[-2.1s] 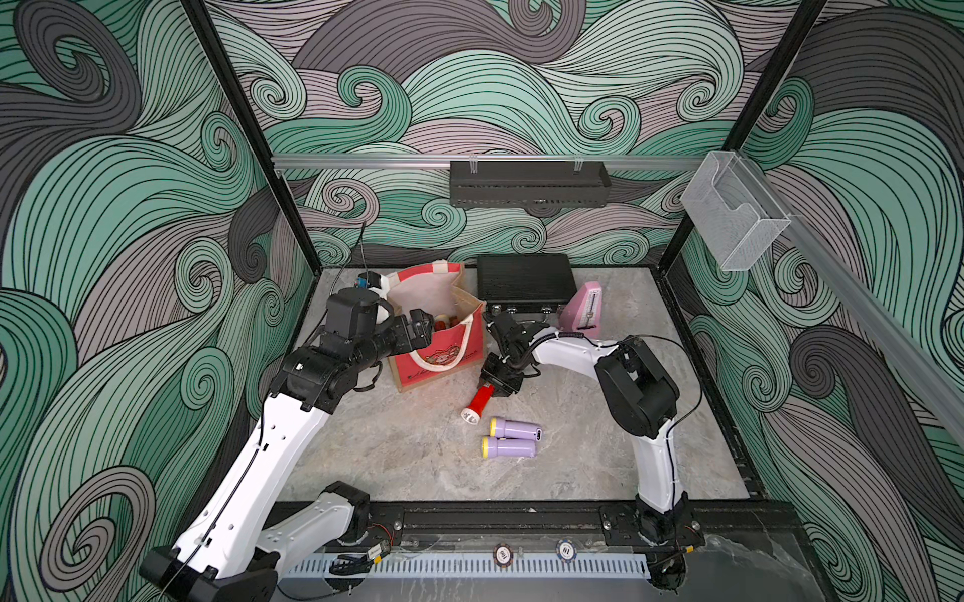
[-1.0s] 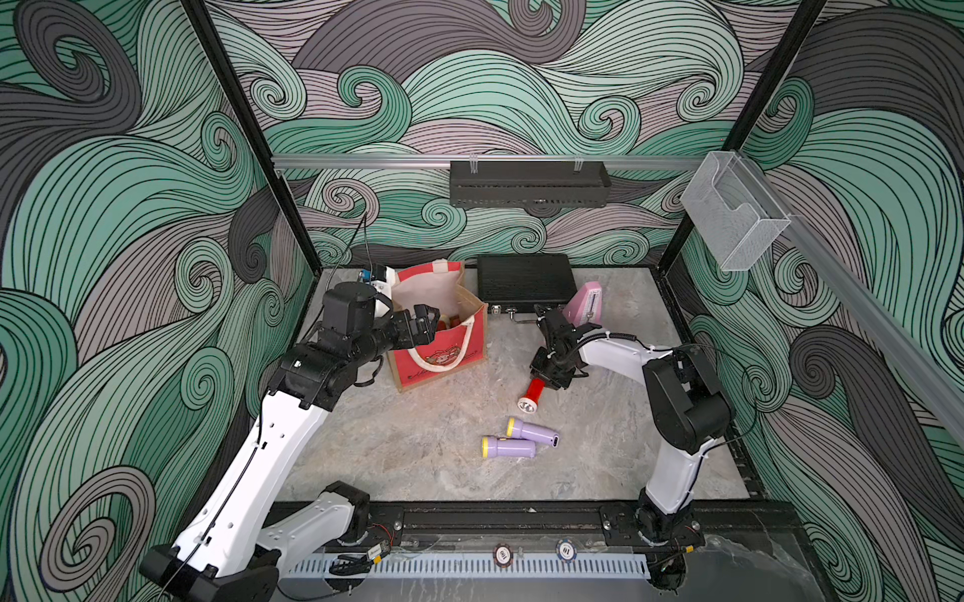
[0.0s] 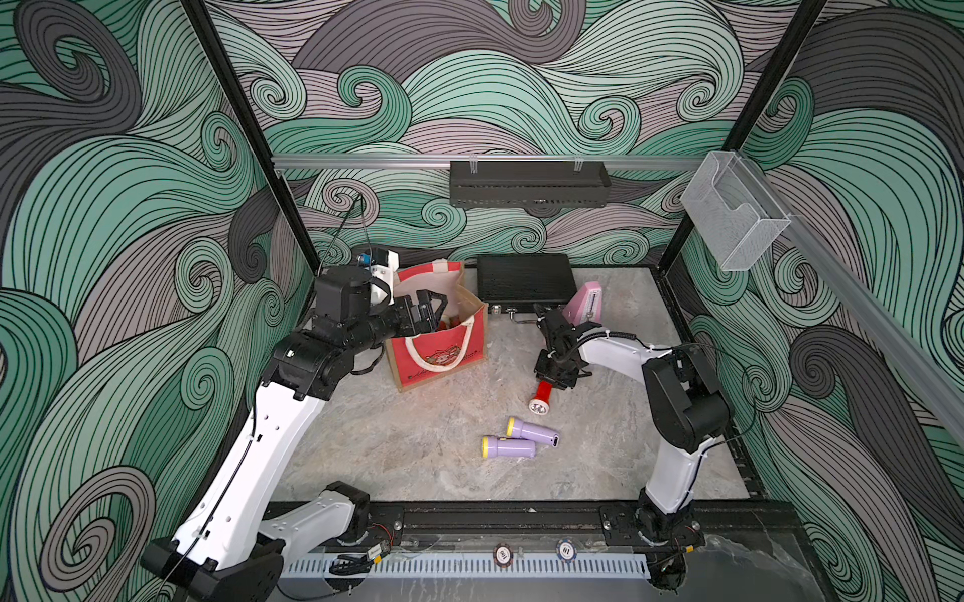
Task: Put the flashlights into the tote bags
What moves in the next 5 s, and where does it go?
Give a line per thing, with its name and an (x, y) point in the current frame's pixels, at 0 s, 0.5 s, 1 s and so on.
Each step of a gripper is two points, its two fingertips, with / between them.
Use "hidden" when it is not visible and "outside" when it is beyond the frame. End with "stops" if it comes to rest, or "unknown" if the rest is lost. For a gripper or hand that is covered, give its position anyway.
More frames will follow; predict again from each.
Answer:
red flashlight: (542, 391) (527, 325) (505, 271) (493, 278) (480, 284) (480, 287) (476, 293) (462, 301) (447, 308) (432, 316) hidden
robot's left gripper: (410, 305)/(447, 300) (444, 310)/(471, 302) (468, 300)/(489, 292) (472, 292)/(489, 285) (478, 291)/(490, 286) (483, 291)/(491, 289) (479, 295)/(488, 293) (441, 282)/(453, 278) (428, 288)/(441, 283) (428, 310)/(440, 306) (429, 326)/(441, 323)
robot's right gripper: (540, 380)/(551, 385) (523, 306)/(530, 310) (501, 248)/(506, 251) (476, 264)/(482, 267) (474, 264)/(480, 267) (473, 268)/(479, 272) (465, 270)/(480, 279) (506, 270)/(529, 285) (530, 306)/(561, 319) (539, 330)/(574, 344) (549, 354)/(586, 369)

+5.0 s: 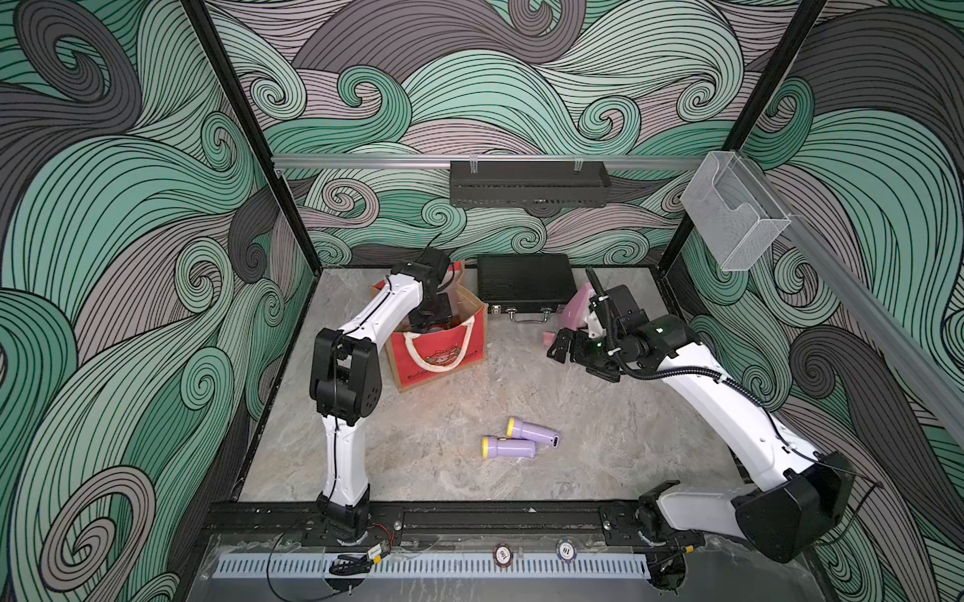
purple flashlight: (532, 432) (532, 432) (532, 432) (532, 432) (532, 432) (533, 429) (535, 422) (537, 414) (535, 406) (535, 398) (538, 366)
robot's left gripper: (429, 326)/(441, 323) (431, 326)/(443, 323) (421, 317)/(447, 310) (406, 299)/(442, 292) (418, 310)/(453, 302) (430, 311)/(461, 303) stops
robot's right gripper: (549, 354)/(586, 369) (557, 352)/(594, 366) (560, 354)/(598, 368) (555, 388)/(591, 396) (534, 426)/(568, 424) (533, 435)/(564, 433) (538, 435)/(561, 433) (537, 424)/(563, 419) (538, 424)/(558, 419) (537, 423)/(549, 419) (537, 391)/(549, 387)

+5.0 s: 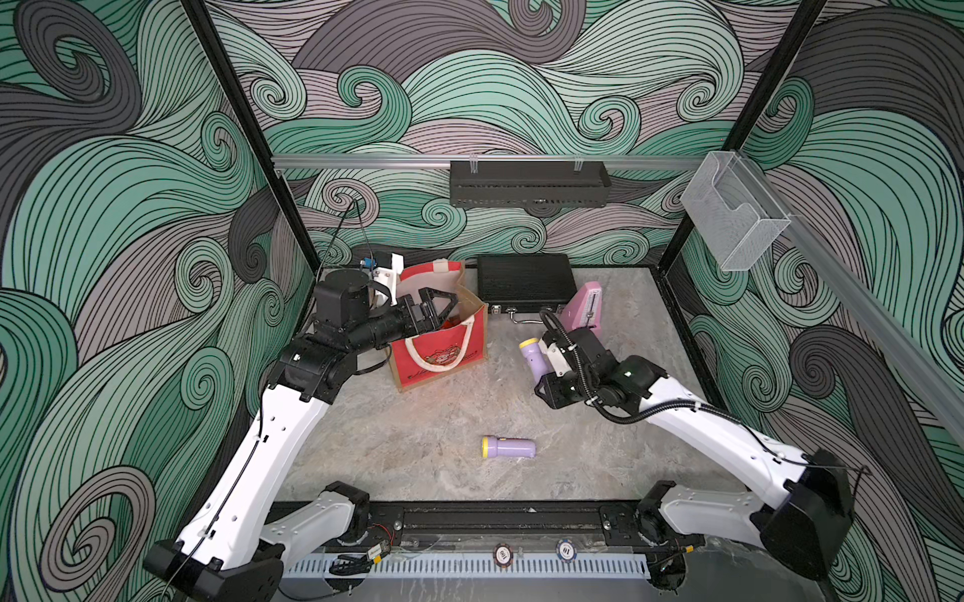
purple flashlight: (538, 366) (527, 323) (517, 281) (512, 266) (508, 266) (478, 272) (442, 278) (437, 299) hidden hidden (444, 322)
robot's left gripper: (427, 309)/(456, 299) (460, 297)/(485, 288) (491, 270)/(513, 262) (513, 265)/(528, 259) (516, 265)/(523, 263) (488, 272)/(498, 268) (437, 274)/(450, 270) (432, 297)/(445, 293) (435, 318)/(447, 316) (435, 326)/(447, 323) (418, 316)/(448, 308)
robot's right gripper: (537, 391)/(549, 387) (532, 308)/(542, 306) (505, 291)/(513, 291) (500, 294)/(508, 293) (497, 295)/(504, 294) (487, 301)/(510, 299) (498, 321)/(528, 316) (503, 369)/(535, 353) (508, 423)/(536, 399) (503, 448)/(528, 423) (506, 458)/(532, 436)

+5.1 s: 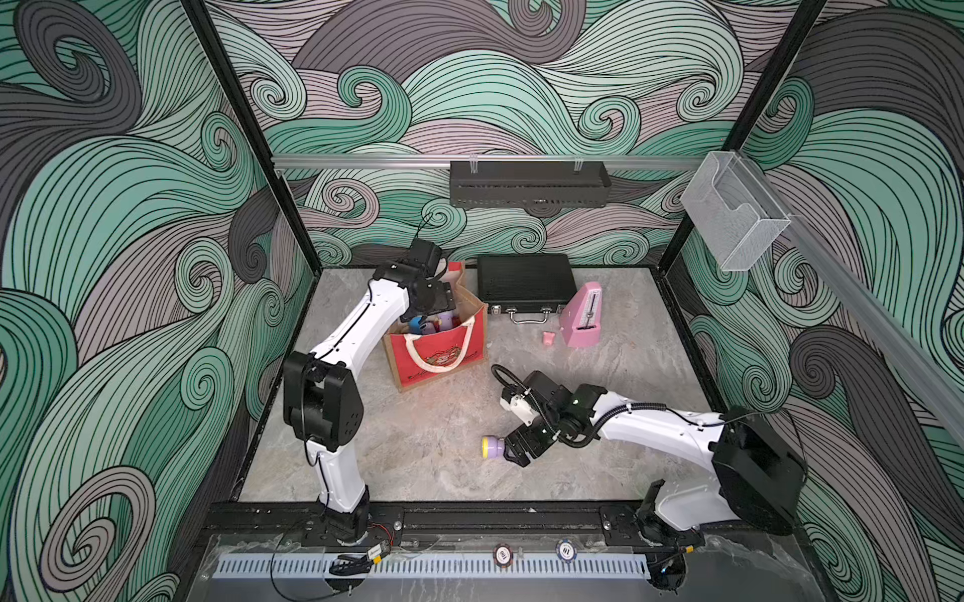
purple flashlight: (509, 447) (509, 446) (506, 438) (506, 420) (516, 388) (525, 346) (518, 304) (488, 287) (444, 272) (430, 295) (433, 312)
robot's left gripper: (416, 313)/(448, 304) (397, 310)/(436, 298) (398, 306)/(437, 293) (411, 299)/(447, 287) (429, 292)/(460, 281) (455, 297)/(481, 288) (492, 303)/(516, 295) (500, 290)/(515, 282) (454, 277)/(464, 271) (429, 292)/(441, 288) (430, 312)/(442, 308)
robot's right gripper: (506, 458)/(532, 436) (511, 459)/(532, 441) (512, 455)/(525, 441) (514, 447)/(523, 437) (525, 409)/(537, 403) (536, 374)/(548, 370) (520, 323)/(532, 319) (499, 313)/(510, 310) (492, 314)/(521, 307) (514, 318)/(548, 311) (525, 322)/(562, 315)

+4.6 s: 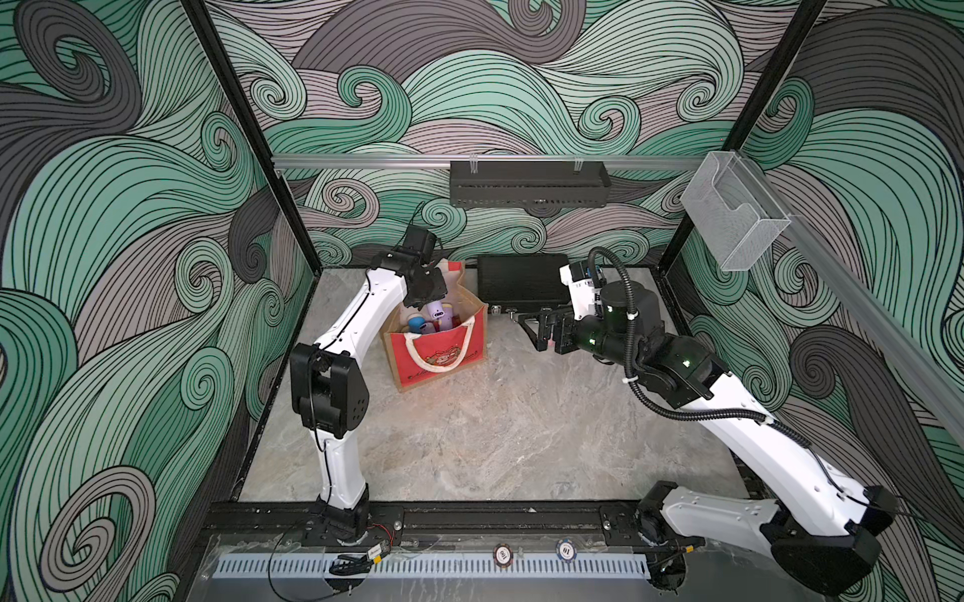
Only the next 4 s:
robot's left gripper: (428, 298)/(440, 294) (430, 315)/(442, 312) (431, 323)/(444, 320) (411, 299)/(449, 290) (329, 356)/(374, 343) (322, 373)/(363, 362) (331, 361)/(367, 350) (342, 354)/(378, 345) (344, 353)/(379, 345)
robot's right gripper: (520, 318)/(555, 311) (526, 322)/(562, 316) (533, 320)/(571, 315) (578, 317)/(620, 320) (616, 353)/(661, 358) (626, 372)/(667, 382) (613, 348)/(651, 355) (602, 345)/(638, 349) (601, 345)/(637, 348)

